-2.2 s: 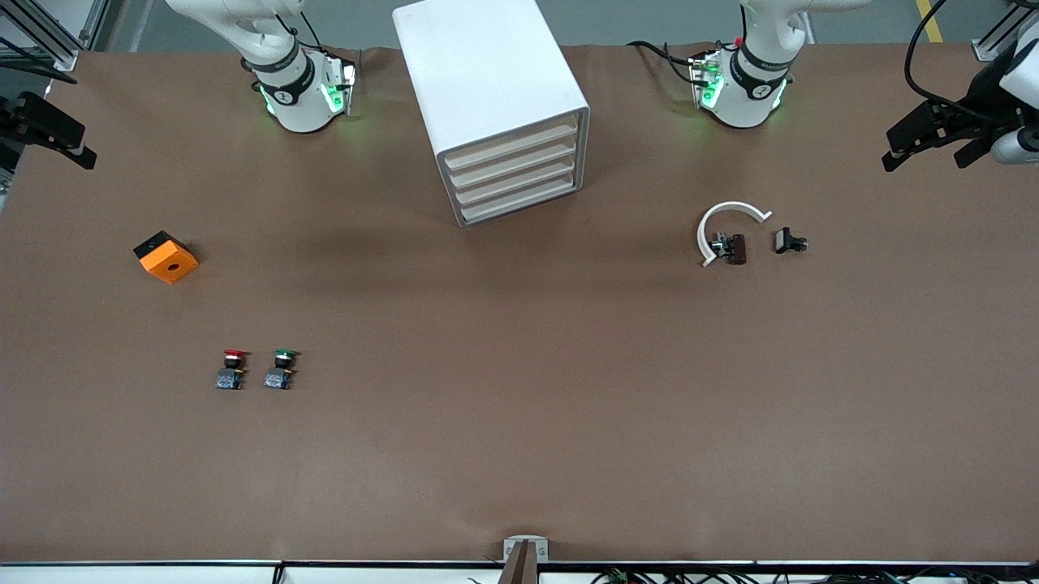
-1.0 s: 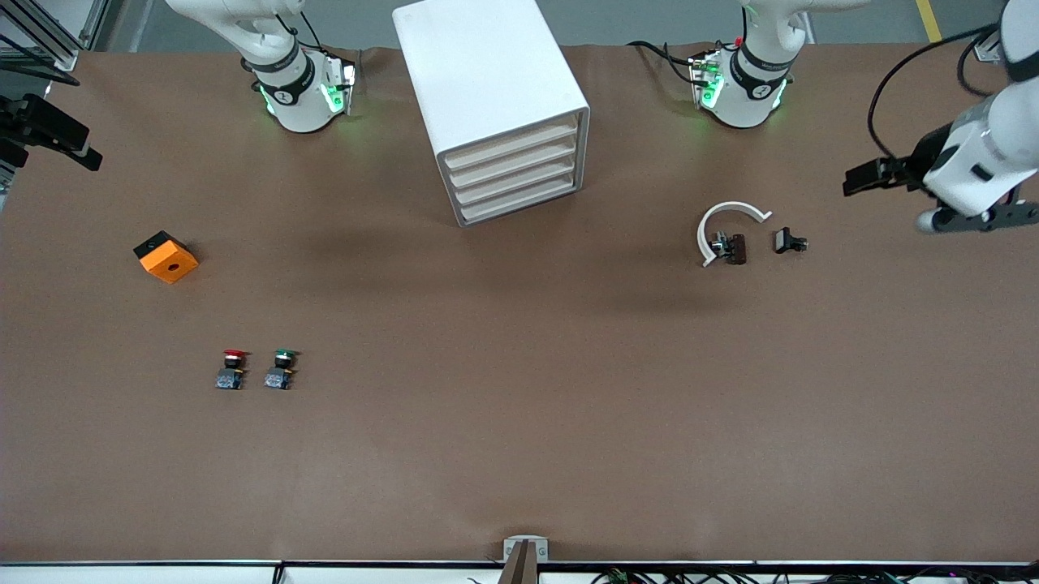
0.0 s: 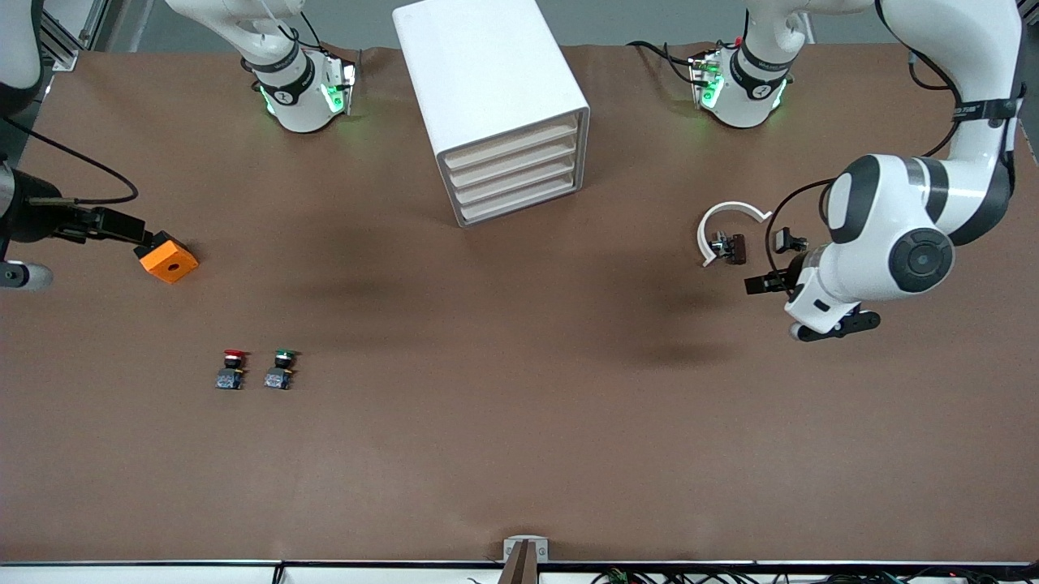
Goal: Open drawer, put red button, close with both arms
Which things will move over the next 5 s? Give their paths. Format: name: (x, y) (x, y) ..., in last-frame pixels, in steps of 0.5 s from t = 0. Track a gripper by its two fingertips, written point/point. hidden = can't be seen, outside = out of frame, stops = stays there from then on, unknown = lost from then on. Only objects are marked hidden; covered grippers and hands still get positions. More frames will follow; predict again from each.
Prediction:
red push button: (231, 370) (231, 370) (231, 370) (231, 370) (231, 370) (231, 370) (231, 370) (231, 370) (231, 370) (222, 361) (212, 351)
robot's left gripper: (752, 286)/(799, 275) (708, 294)/(749, 269) (664, 274)/(695, 236) (637, 268)/(652, 226) (612, 228)/(621, 192) (596, 206)/(600, 180) (575, 187)/(578, 170) (566, 181)/(568, 166) (554, 176)/(556, 160) (549, 163)/(552, 148) (546, 148)/(547, 134)
robot's right gripper: (87, 237)/(148, 240) (81, 278)/(140, 281) (129, 337)/(180, 343) (169, 364)/(214, 370) (191, 376)/(233, 382) (203, 379)/(244, 385) (203, 377)/(243, 384) (206, 377)/(244, 383) (219, 379)/(237, 382) stops

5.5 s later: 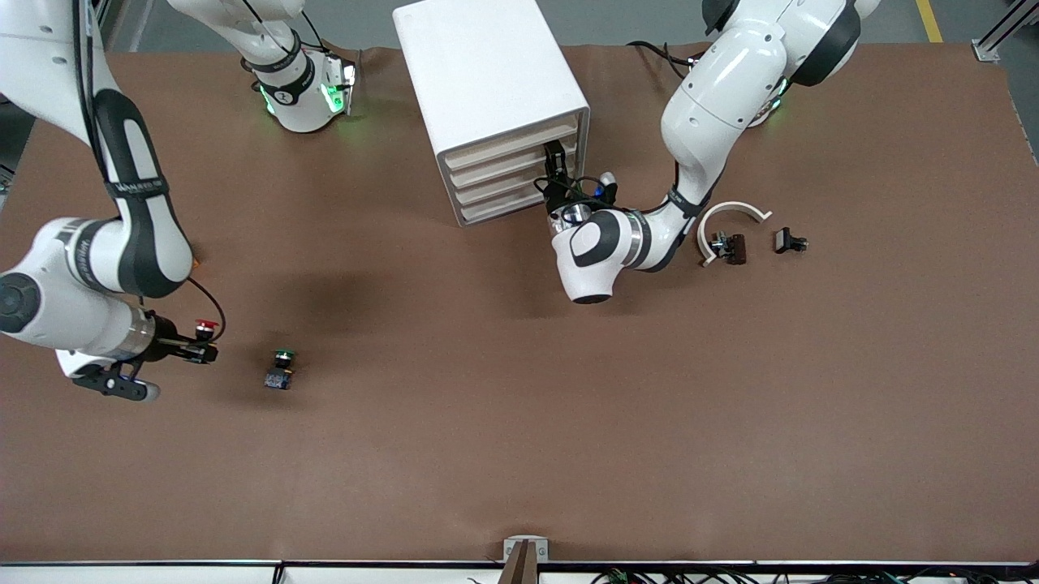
red push button: (203, 341) (179, 306) (208, 279) (310, 252) (412, 225) (474, 209) (507, 201) (540, 192) (553, 189) stops
white cabinet drawer: (497, 109) (501, 120) (510, 143) (514, 155) (518, 167) stops
robot's left gripper: (545, 136)/(545, 134) (549, 143)/(549, 141) (558, 164)/(558, 162) (568, 184)/(568, 182) (569, 197)/(570, 191) (570, 212)/(574, 186) (572, 229)/(581, 196) (589, 245)/(609, 207) (614, 264)/(645, 227) (623, 313)/(659, 281) (602, 318)/(643, 291)
robot's right gripper: (192, 350)/(211, 355) (167, 311)/(186, 319) (201, 282)/(219, 295) (315, 252)/(332, 268) (399, 227)/(415, 242) (476, 218)/(491, 233) (507, 205)/(520, 219) (525, 196)/(539, 210) (533, 189)/(547, 202) stops

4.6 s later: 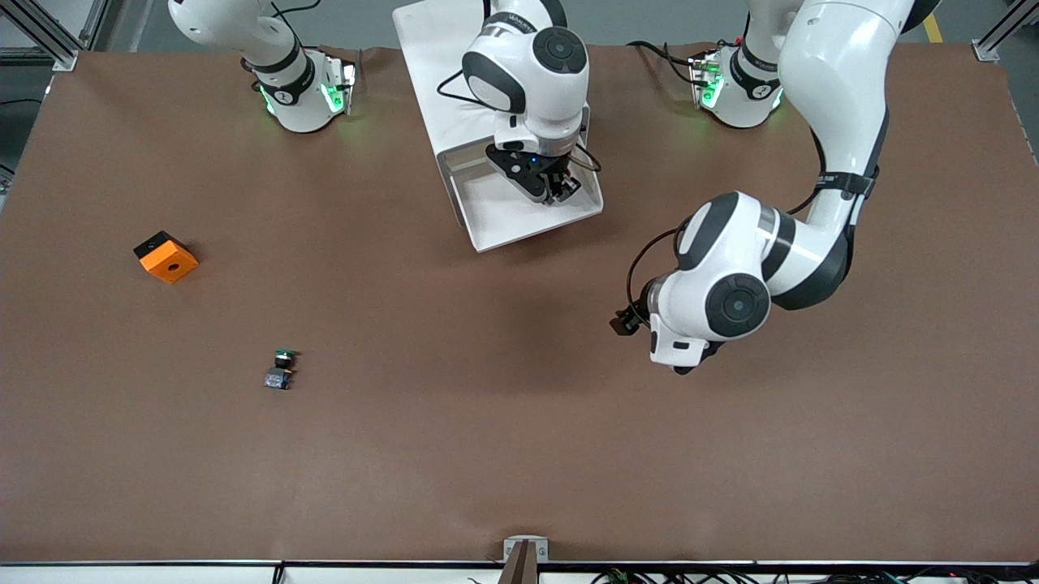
white cabinet drawer: (519, 172) (519, 172) (519, 172) (519, 172) (519, 172) (519, 172) (517, 166) (512, 150) (507, 136) (501, 121) (497, 109)
robot's left gripper: (621, 315)/(659, 284) (600, 319)/(641, 292) (574, 318)/(618, 297) (556, 315)/(599, 298) (540, 302)/(584, 288) (520, 275)/(564, 264) (511, 244)/(554, 233) (506, 226)/(548, 213) (499, 210)/(541, 196) (492, 197)/(532, 182) (487, 187)/(526, 171)
robot's right gripper: (536, 187)/(551, 199) (538, 192)/(553, 204) (533, 184)/(563, 209) (514, 185)/(558, 205) (443, 219)/(495, 230) (299, 269)/(358, 275) (135, 277)/(200, 275) (52, 262)/(116, 262) (27, 243)/(92, 245) (7, 223)/(76, 226) outside/(68, 205)

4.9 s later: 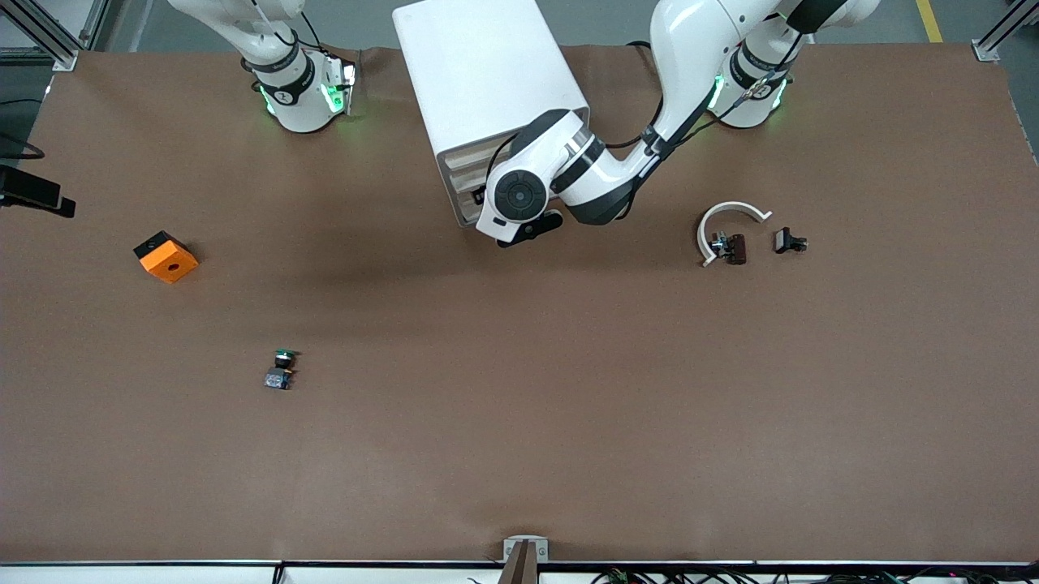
robot's left gripper: (487, 189)/(527, 173) (486, 185)/(525, 168) (490, 201)/(529, 182) (525, 257)/(563, 231) (595, 275)/(638, 256) (699, 264)/(749, 255) (827, 234)/(885, 232) (895, 204)/(958, 202) (913, 201)/(980, 200) stops
robot's right gripper: (2, 209)/(71, 210) outside/(63, 172) (10, 187)/(84, 184) (12, 184)/(85, 182) (9, 157)/(81, 157) outside/(63, 135) stops

